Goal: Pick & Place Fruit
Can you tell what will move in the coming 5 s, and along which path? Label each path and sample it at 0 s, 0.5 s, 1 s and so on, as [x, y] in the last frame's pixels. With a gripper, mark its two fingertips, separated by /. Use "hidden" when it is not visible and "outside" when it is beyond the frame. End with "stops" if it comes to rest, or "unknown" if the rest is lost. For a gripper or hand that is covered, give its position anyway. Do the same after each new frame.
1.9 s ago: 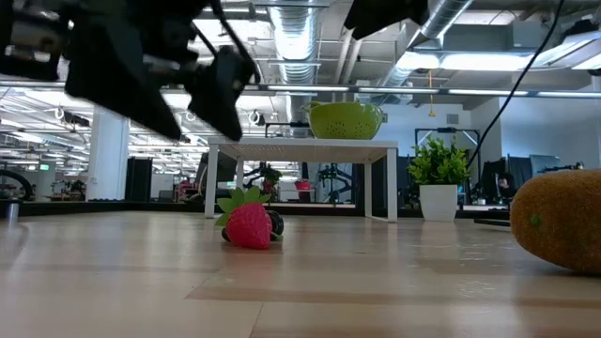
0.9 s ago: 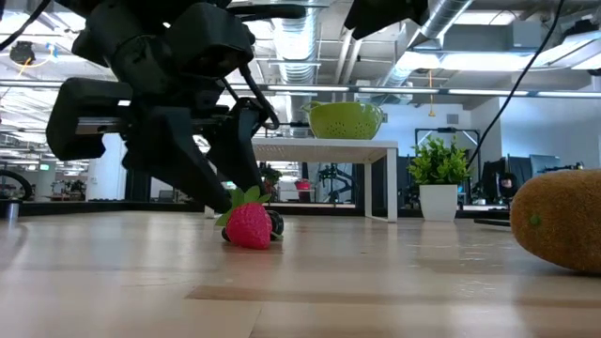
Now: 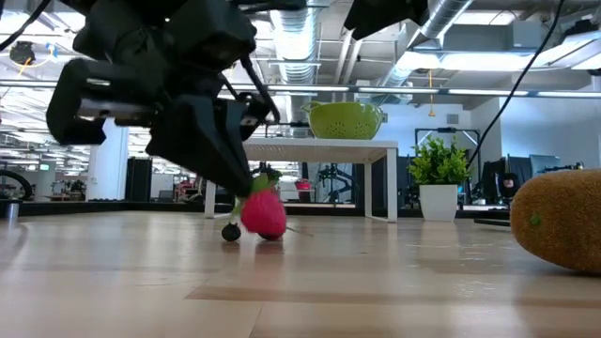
red strawberry: [261, 209] [308, 59] [316, 65] [332, 29] [342, 8] [341, 9] [340, 19] [340, 45] [349, 75] [356, 98] [351, 106]
robot's left gripper: [245, 191]/[245, 191] [290, 53]/[290, 54] [302, 54]/[302, 54] [317, 12]/[316, 13] outside outside outside [308, 14]/[312, 31] [307, 19]/[312, 29] stops
robot's right gripper: [347, 30]/[354, 39] [331, 18]/[338, 28] [324, 10]/[333, 28] [325, 17]/[336, 38] [324, 21]/[335, 40] [324, 22]/[330, 33] [323, 22]/[330, 33] [328, 52]/[335, 58] [342, 90]/[350, 92] [346, 99]/[358, 103] [334, 88]/[348, 96]

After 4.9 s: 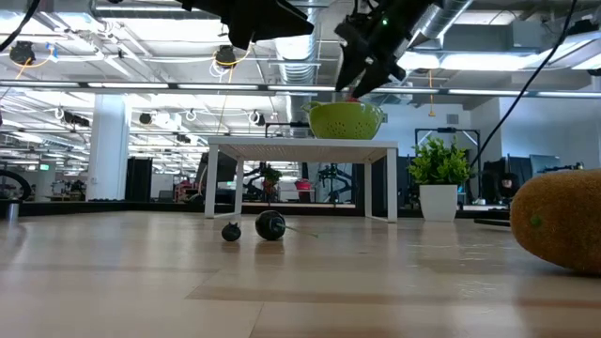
robot's left gripper: [307, 19]/[312, 29] [307, 20]/[312, 27] [310, 44]/[309, 43] [274, 112]/[258, 109] [229, 219]/[199, 224] [242, 238]/[219, 244] [235, 241]/[225, 244] [246, 205]/[239, 205] [319, 34]/[320, 32] [322, 30]/[325, 29] [323, 83]/[326, 82]
robot's right gripper: [338, 92]/[353, 99] [324, 61]/[337, 75] [343, 44]/[360, 62] [336, 41]/[355, 62] [323, 79]/[342, 95] [318, 96]/[338, 110] [318, 95]/[338, 110] [326, 95]/[345, 111] [345, 91]/[364, 111] [340, 92]/[360, 112] [338, 90]/[359, 110]

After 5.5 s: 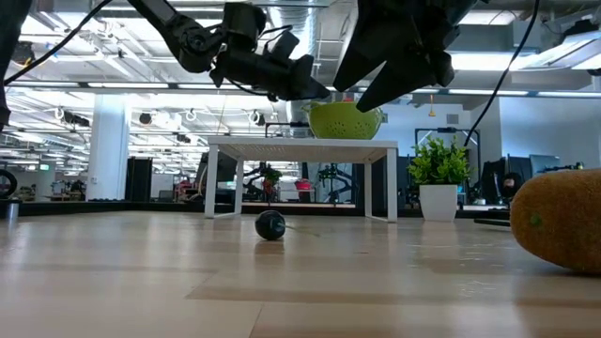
robot's left gripper: [326, 95]/[328, 94] [323, 92]/[329, 90] [328, 67]/[332, 63] [296, 45]/[284, 42] [278, 88]/[259, 83] [279, 147]/[260, 146] [280, 201]/[260, 202] [287, 230]/[267, 234] [285, 235]/[271, 237] [283, 236]/[274, 237] [302, 189]/[296, 191]
robot's right gripper: [337, 91]/[359, 110] [338, 91]/[358, 110] [334, 82]/[356, 102] [329, 52]/[350, 78] [330, 10]/[349, 38] [329, 7]/[348, 36] stops

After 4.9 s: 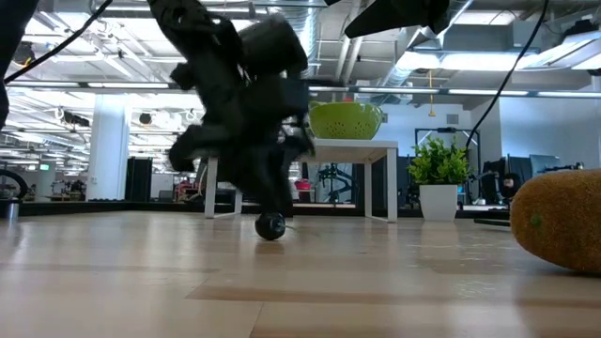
robot's left gripper: [288, 218]/[281, 220] [321, 82]/[320, 84] [320, 20]/[323, 20] [321, 96]/[324, 95] [323, 100]/[325, 99] [322, 100]/[328, 99] [321, 65]/[323, 62] [286, 52]/[282, 46] stops
robot's right gripper: [327, 5]/[346, 35] outside/[344, 31] [323, 1]/[343, 33] [318, 0]/[337, 30] [318, 0]/[337, 30] outside/[337, 30] outside/[340, 24] [310, 59]/[327, 86] [299, 180]/[318, 188] [301, 236]/[317, 237] [310, 240]/[310, 240]

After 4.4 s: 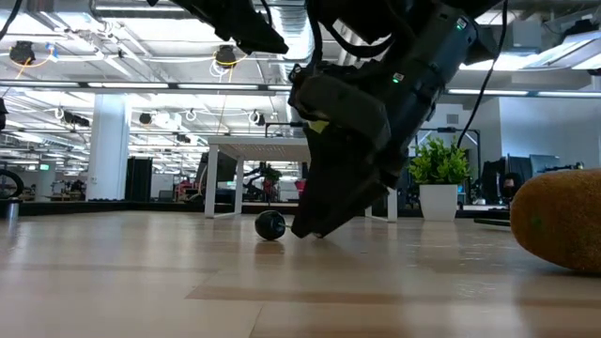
dark cherry with stem: [270, 225] [265, 224] [263, 196] [283, 122] [321, 66] [338, 67] [345, 81] hidden hidden hidden hidden
robot's right gripper: [299, 235]/[317, 237] [310, 240]/[310, 240] [310, 227]/[311, 227] [327, 137]/[327, 137] [350, 68]/[350, 68] [356, 74]/[356, 74] [358, 92]/[358, 92] [358, 103]/[359, 104] [342, 69]/[351, 79] outside/[348, 17] outside

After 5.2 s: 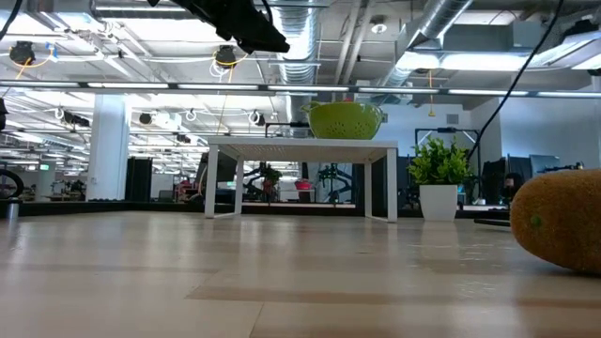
brown kiwi: [566, 222] [569, 221] [573, 221] [570, 221] [567, 219] [564, 218] [537, 200] [472, 155] [406, 109] [341, 64] [344, 75]
robot's right gripper: outside [587, 21]/[509, 80] outside/[530, 157] outside/[535, 194] outside/[571, 255] outside/[574, 256] outside/[571, 257] [477, 143]/[453, 155] [339, 44]/[343, 59] [324, 71]/[334, 77] [327, 93]/[338, 98]

